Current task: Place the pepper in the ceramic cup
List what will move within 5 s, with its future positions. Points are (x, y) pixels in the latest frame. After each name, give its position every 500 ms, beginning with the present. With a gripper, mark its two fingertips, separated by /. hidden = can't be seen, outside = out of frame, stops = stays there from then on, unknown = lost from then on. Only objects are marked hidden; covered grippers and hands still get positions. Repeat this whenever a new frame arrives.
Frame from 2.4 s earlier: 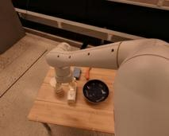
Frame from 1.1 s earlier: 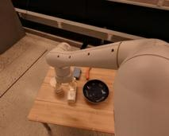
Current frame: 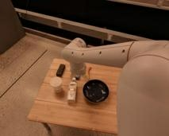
robot's right gripper: (71, 80)/(87, 80) (83, 78)/(98, 78) (84, 75)/(99, 75) (93, 68)/(107, 70) (90, 70)/(104, 73) (91, 74)/(103, 74) (93, 71)/(105, 69) (87, 69)/(99, 68) (88, 66)/(100, 66) (86, 65)/(97, 65) (83, 72)/(94, 70)

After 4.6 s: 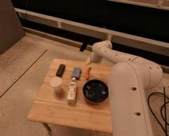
orange-red pepper: (88, 74) (88, 74) (88, 73) (89, 71) (89, 66) (87, 61) (77, 58) (63, 58) (58, 62) (53, 66) (55, 67)
robot's right gripper: (85, 67)/(96, 66) (83, 72)/(94, 71) (85, 76)/(92, 75) (89, 73)/(89, 73) (87, 67)/(88, 67) (85, 60)/(86, 60) (73, 59)/(73, 59) (60, 60)/(61, 59) (54, 65)/(55, 64) (50, 70)/(51, 69) (53, 69)/(54, 69)

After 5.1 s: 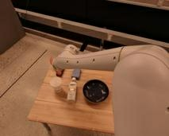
orange-red pepper: (55, 66) (51, 67) (51, 68) (50, 68) (46, 70) (46, 70) (49, 71) (50, 74) (49, 74) (49, 75) (51, 76)
robot's right gripper: (53, 69)/(54, 69) (49, 70)/(49, 69) (49, 72)/(50, 71) (49, 72)/(50, 71) (40, 74)/(41, 73) (44, 73)/(45, 72) (47, 75)/(48, 74) (47, 78)/(48, 77) (48, 77)/(49, 76) (46, 79)/(48, 77) (42, 82)/(52, 73)

